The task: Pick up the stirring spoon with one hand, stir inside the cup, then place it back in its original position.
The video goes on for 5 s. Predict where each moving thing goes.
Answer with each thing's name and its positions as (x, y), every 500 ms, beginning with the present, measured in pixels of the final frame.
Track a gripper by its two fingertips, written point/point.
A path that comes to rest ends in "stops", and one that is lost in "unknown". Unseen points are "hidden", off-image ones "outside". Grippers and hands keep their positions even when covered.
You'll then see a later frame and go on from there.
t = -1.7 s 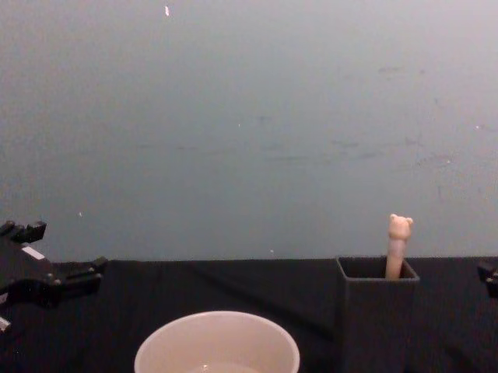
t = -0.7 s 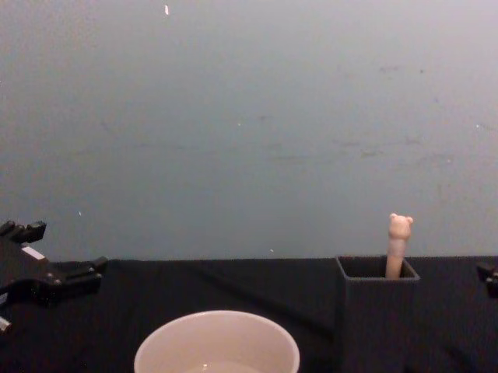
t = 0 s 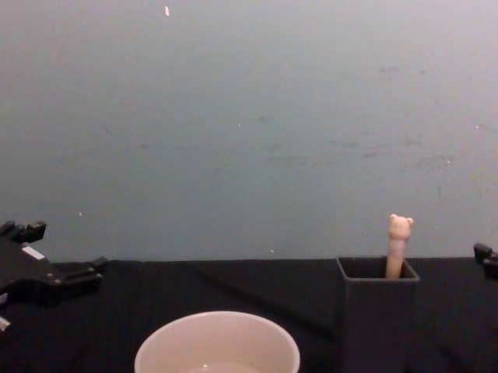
robot's right gripper: (482, 251)/outside (478, 238)/outside (444, 240)/(495, 213) (402, 246)/(449, 224) (383, 240)/(429, 222) (377, 248)/(423, 230) (377, 246)/(423, 229) (377, 246)/(423, 229) (383, 243)/(416, 231) (396, 239)/(408, 235) (397, 239)/(407, 235)

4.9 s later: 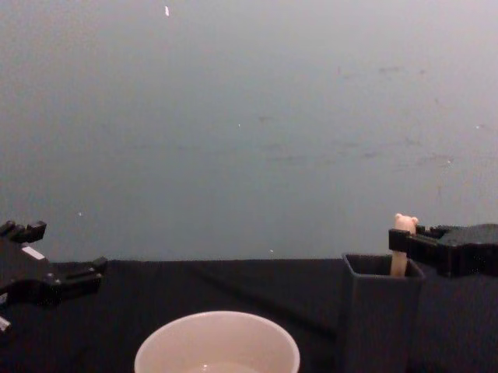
metal spoon with bear-shaped beige handle: (393, 300) (393, 288) (394, 276) (393, 250) (391, 204) (363, 164) (308, 216) (273, 265) (248, 310) (214, 334) (187, 320)
robot's right gripper: (397, 239)/(407, 235) (396, 239)/(406, 235) (395, 230)/(405, 227) (405, 182)/(415, 180) (408, 136)/(417, 135) (379, 94)/(389, 94) (318, 137)/(327, 136) (271, 195)/(280, 190) (249, 243)/(259, 235) (203, 274)/(213, 264) (174, 257)/(185, 248)

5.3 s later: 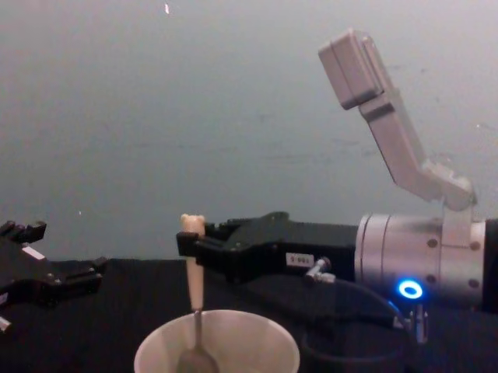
metal spoon with bear-shaped beige handle: (196, 305) (245, 296) (246, 316) (228, 331) (196, 323) (205, 301) (239, 291) (255, 310) (227, 335) (200, 332) (214, 313)
robot's right gripper: (187, 241)/(198, 234) (238, 231)/(248, 224) (259, 251)/(268, 243) (227, 268)/(237, 258) (183, 256)/(194, 248) (194, 237)/(205, 230) (231, 220)/(241, 215) (259, 246)/(268, 239) (225, 278)/(235, 269) (181, 271)/(193, 263) (205, 247)/(217, 241)

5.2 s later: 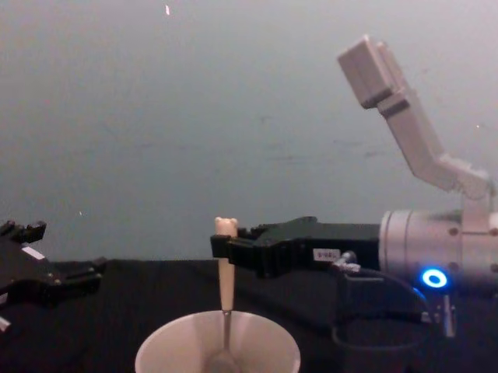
metal spoon with bear-shaped beige handle: (226, 305) (256, 305) (241, 333) (203, 333) (209, 311) (229, 310) (239, 320) (229, 301) (234, 290) (241, 277) (261, 243)
robot's right gripper: (220, 245)/(231, 239) (249, 239)/(259, 233) (236, 266)/(246, 258) (189, 270)/(201, 262) (196, 246)/(207, 240) (235, 234)/(245, 228) (230, 261)/(240, 253) (223, 229)/(234, 224) (230, 222)/(242, 217) (239, 208)/(250, 204) (261, 173)/(273, 170)

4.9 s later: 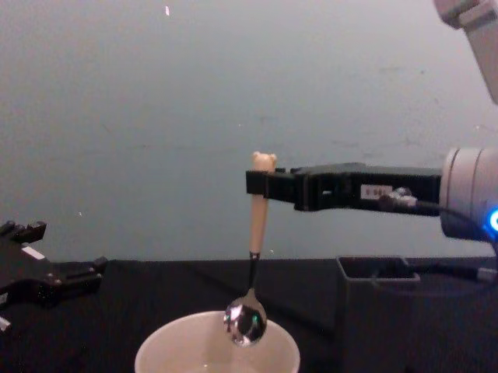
metal spoon with bear-shaped beige handle: (254, 252) (287, 210) (321, 169) (366, 155) (392, 171) (399, 200) (392, 239) (386, 275) (384, 293) (388, 298) (388, 300)
robot's right gripper: (255, 181)/(267, 179) (293, 141)/(305, 140) (335, 99)/(347, 101) (382, 86)/(393, 89) (414, 99)/(425, 101) (412, 133)/(423, 133) (398, 180)/(409, 180) (391, 213)/(402, 211) (390, 234)/(401, 233) (394, 239)/(406, 237) (396, 241)/(407, 240)

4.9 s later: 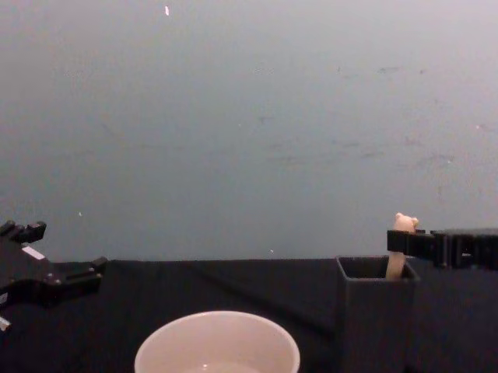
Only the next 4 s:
robot's right gripper: (396, 241)/(407, 240) (396, 241)/(407, 239) (382, 241)/(415, 237) (375, 242)/(426, 234) (410, 152)/(468, 150) (451, 207)/outside (443, 286)/outside stops

